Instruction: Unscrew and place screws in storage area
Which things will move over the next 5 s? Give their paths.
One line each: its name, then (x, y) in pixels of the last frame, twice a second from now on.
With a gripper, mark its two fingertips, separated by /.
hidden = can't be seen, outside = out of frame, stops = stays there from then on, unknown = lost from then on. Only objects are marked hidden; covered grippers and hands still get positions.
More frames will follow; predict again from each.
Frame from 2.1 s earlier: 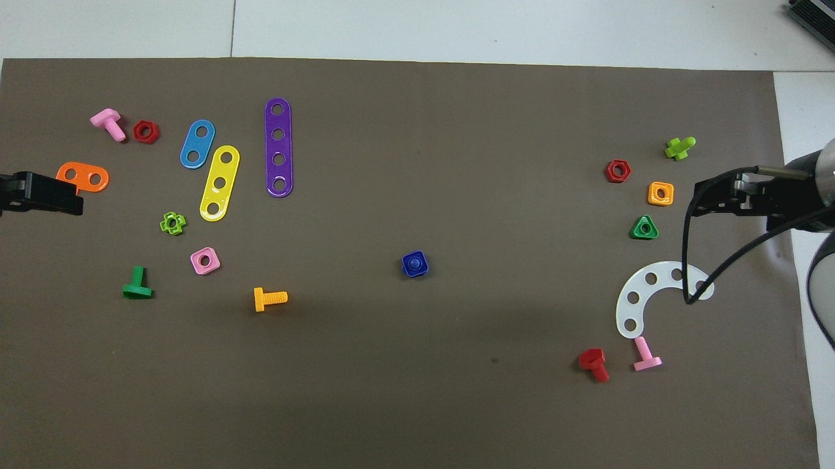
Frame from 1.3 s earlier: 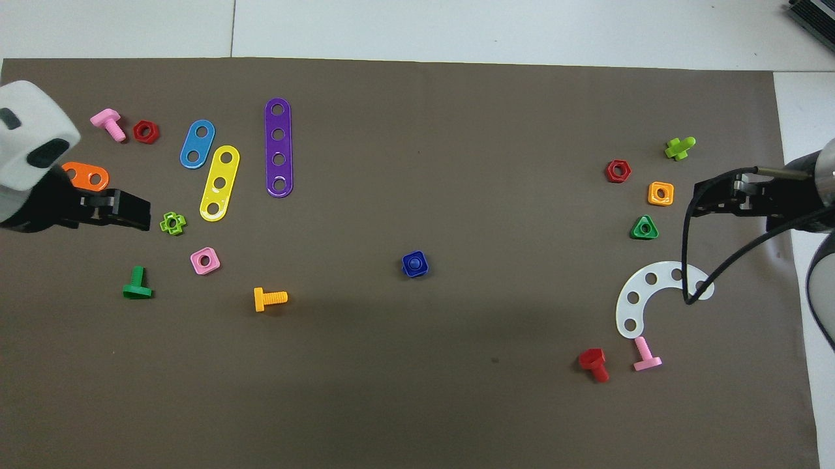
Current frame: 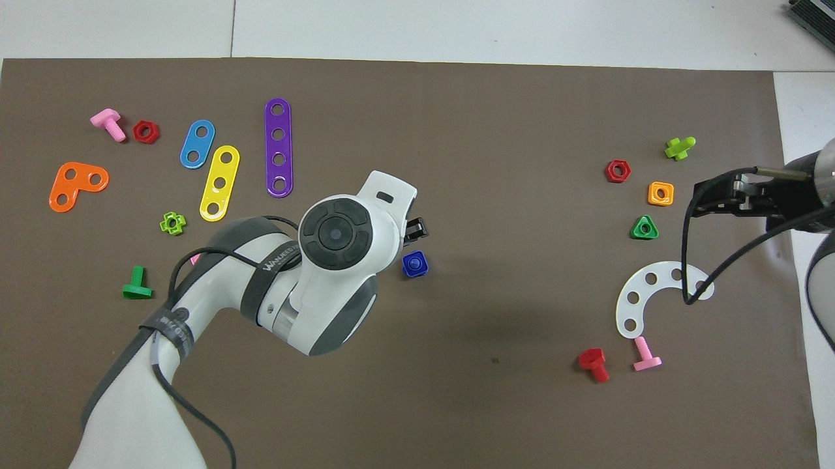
blue square nut: (415, 264) hidden hidden hidden hidden hidden (346, 214) (275, 215) (266, 236) stops
robot's left gripper: (426, 242)/(386, 257) (433, 254)/(398, 267) (432, 259)/(407, 268) (430, 260)/(409, 267) (428, 255)/(407, 263) (426, 237)/(403, 246) (343, 206)/(319, 214) (267, 219)/(243, 221) (279, 233)/(246, 235) (257, 228)/(208, 229) (164, 232)/(111, 229)
robot's right gripper: (769, 222)/(697, 208) (769, 222)/(697, 208) (769, 222)/(697, 208) (769, 222)/(697, 208) (768, 222)/(697, 208) (761, 220)/(690, 208) (658, 222)/(594, 212) (508, 234)/(454, 224) (460, 240)/(413, 235) (443, 244)/(403, 241) (433, 251)/(397, 249)

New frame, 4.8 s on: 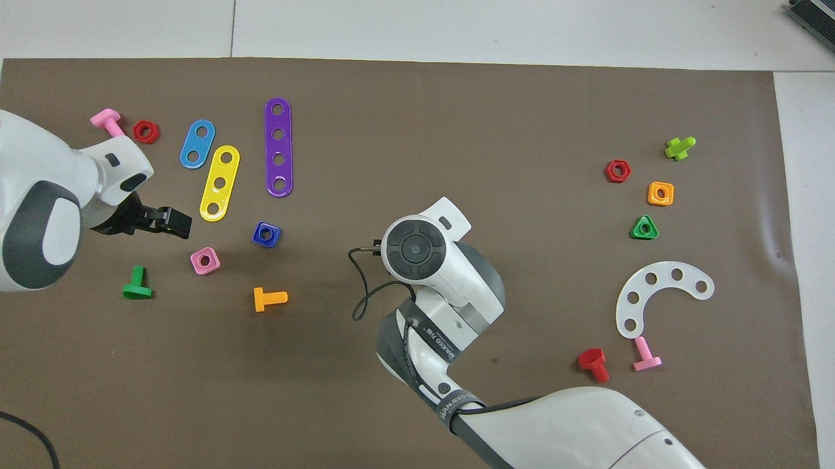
blue triangular-head screw: hidden hidden hidden hidden (560, 214) (578, 226) (586, 229) stops
robot's left gripper: (186, 231)/(135, 228) (125, 233)/(64, 230) (74, 244)/(0, 240) (73, 241)/outside (75, 241)/(0, 236) (76, 241)/(1, 236) (76, 242)/(1, 236) (75, 241)/(0, 236) (63, 231)/outside (66, 211)/outside (65, 211)/outside
robot's right gripper: (436, 249)/(400, 247) (430, 250)/(396, 249) (421, 248)/(412, 247) (460, 230)/(451, 229) (560, 206)/(550, 204) (589, 219)/(580, 217) (606, 222)/(581, 216) (667, 206)/(617, 191) (795, 186)/(726, 165) (817, 212)/(740, 196) (799, 227)/(724, 212)

